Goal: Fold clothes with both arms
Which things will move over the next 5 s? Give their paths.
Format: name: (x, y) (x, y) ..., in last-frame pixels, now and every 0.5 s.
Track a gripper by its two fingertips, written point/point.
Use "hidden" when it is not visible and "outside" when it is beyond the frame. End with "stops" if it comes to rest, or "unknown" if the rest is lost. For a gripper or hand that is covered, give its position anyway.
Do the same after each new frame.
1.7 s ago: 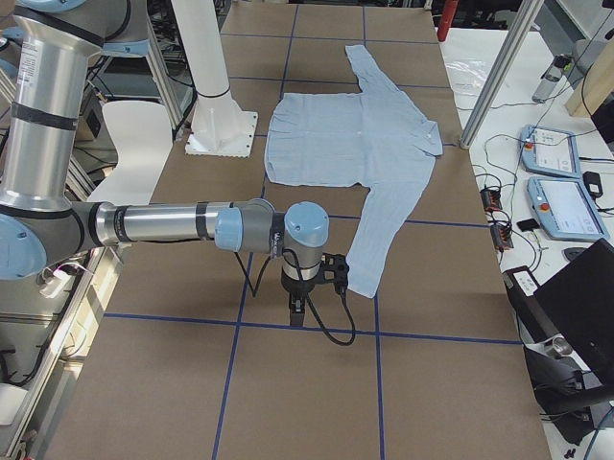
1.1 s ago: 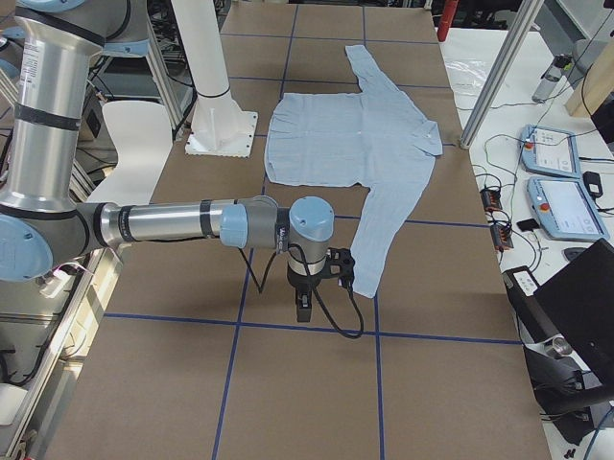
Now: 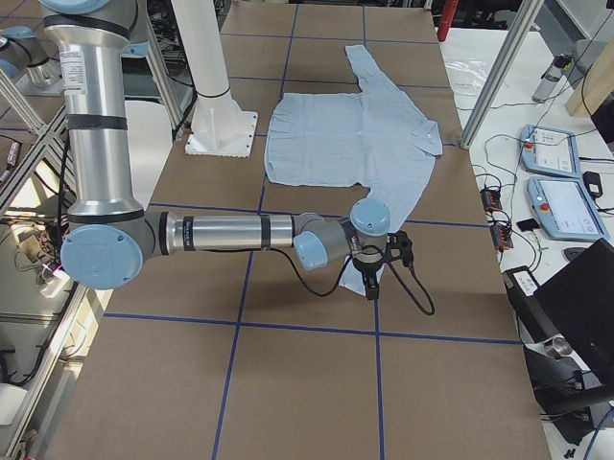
light blue long-sleeved shirt: (359, 153) (359, 153) (359, 153) (359, 153) (359, 153) (359, 153) (359, 151) (359, 146) (357, 142) (355, 138) (354, 136)
robot's right gripper: (362, 265)/(369, 294) (363, 261)/(363, 287) (355, 266)/(354, 290) (352, 271)/(351, 291) (350, 276)/(349, 288) (350, 281)/(350, 281) (364, 250)/(364, 250) (387, 183)/(387, 183) (384, 129)/(384, 129) (376, 107)/(376, 107) (359, 106)/(360, 106)

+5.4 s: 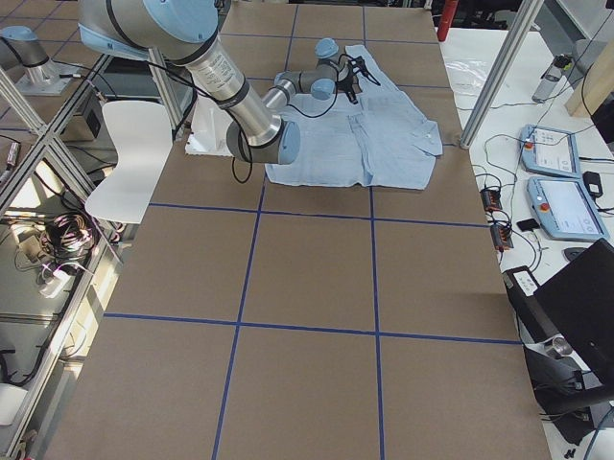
robot's left gripper: outside outside outside/(356, 7) (360, 17)/(357, 23) (356, 31)/(355, 38) (353, 37)/(352, 43) (352, 42)/(351, 48) (351, 45)/(349, 51) (350, 48)/(349, 52) (352, 49)/(352, 50) (361, 46)/(361, 47)
robot's right gripper: (355, 100)/(356, 103) (356, 95)/(360, 108) (380, 115)/(383, 131) (401, 153)/(408, 171) (415, 192)/(423, 214) (414, 214)/(421, 240) stops

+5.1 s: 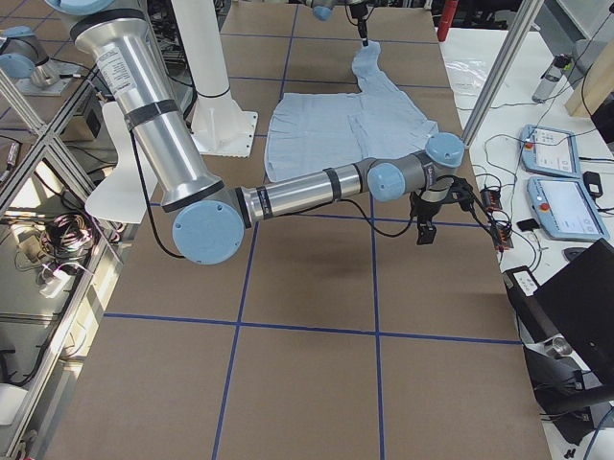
robot's left gripper: (365, 47)/(365, 47) (365, 72)/(365, 73) (363, 92)/(363, 92) (363, 111)/(363, 111) (356, 129)/(356, 129) (346, 138)/(346, 139) (341, 136)/(343, 139) (334, 122)/(335, 128) (322, 94)/(321, 100) (312, 79)/(310, 86) (300, 85)/(298, 93)
robot's right gripper: (413, 217)/(420, 242) (413, 217)/(419, 243) (413, 217)/(420, 242) (413, 216)/(420, 242) (412, 217)/(418, 243) (411, 218)/(418, 243) (410, 215)/(416, 240) (385, 191)/(387, 215) (337, 168)/(334, 189) (303, 165)/(298, 185) (293, 168)/(288, 188)

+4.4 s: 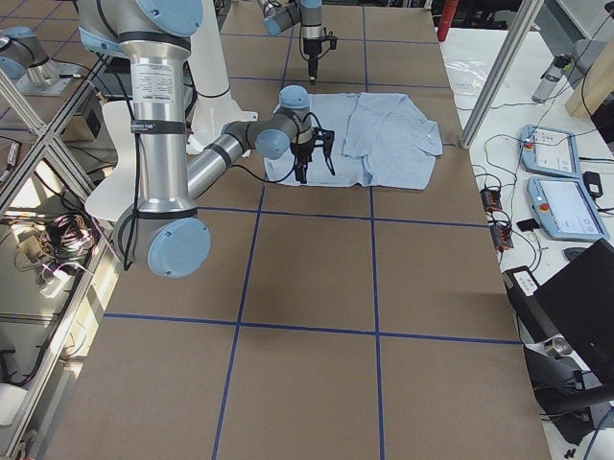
robot's left gripper: (314, 79)/(312, 86) (301, 84)/(300, 92) (292, 92)/(291, 100) (288, 97)/(287, 101) (288, 98)/(288, 98) stops
robot's right gripper: (306, 163)/(302, 183) (293, 168)/(288, 188) (292, 168)/(287, 188) (291, 168)/(286, 188) (290, 169)/(285, 189) (286, 169)/(280, 188) (279, 173)/(274, 189) (277, 173)/(273, 187) (277, 175)/(274, 186) (277, 178)/(275, 187) (277, 181)/(277, 183)

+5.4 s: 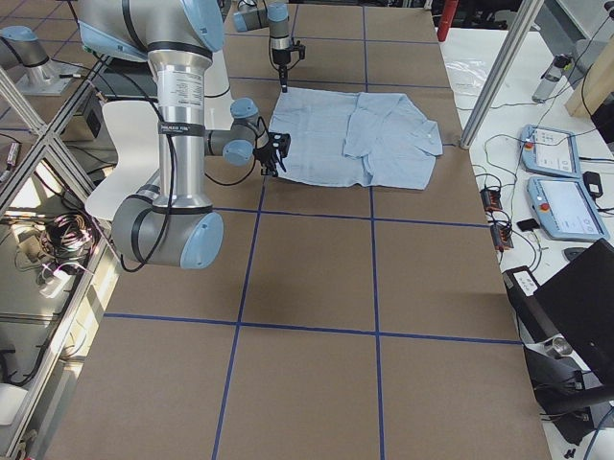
light blue long-sleeved shirt: (351, 139) (340, 139) (328, 140) (320, 140) (327, 142) (334, 145) stops
robot's left gripper: (285, 93)/(285, 93) (269, 83)/(269, 83) (248, 65)/(248, 65) (275, 56)/(275, 56) (306, 53)/(306, 53) (330, 75)/(330, 75) (343, 91)/(343, 91) (347, 102)/(347, 102) (350, 100)/(350, 100) (351, 97)/(352, 98) (345, 85)/(344, 91)
robot's right gripper: (276, 176)/(276, 176) (252, 151)/(252, 151) (226, 124)/(226, 124) (261, 121)/(261, 121) (302, 114)/(302, 114) (340, 132)/(340, 132) (357, 158)/(357, 158) (356, 170)/(356, 170) (354, 177)/(354, 177) (354, 178)/(353, 181) (359, 166)/(355, 183)

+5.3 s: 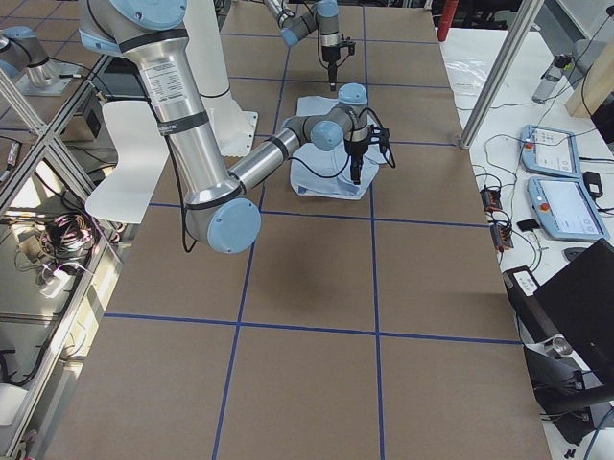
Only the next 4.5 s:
light blue long-sleeved shirt: (337, 149) (337, 149) (337, 149) (338, 143) (341, 135) (343, 127) (352, 123) (361, 121) (368, 119) (368, 119)
robot's left gripper: (335, 85)/(333, 92) (317, 95)/(316, 103) (306, 98)/(306, 105) (303, 104)/(303, 105) (307, 92)/(307, 92) (344, 77)/(344, 77) (388, 77)/(388, 77) (403, 70)/(402, 76) (395, 63)/(393, 73) (393, 63)/(391, 73)
robot's right gripper: (360, 165)/(357, 183) (360, 164)/(358, 183) (360, 164)/(358, 183) (360, 164)/(358, 183) (360, 164)/(357, 182) (359, 161)/(357, 180) (358, 156)/(356, 175) (355, 144)/(352, 162) (359, 135)/(351, 151) (359, 138)/(350, 151)

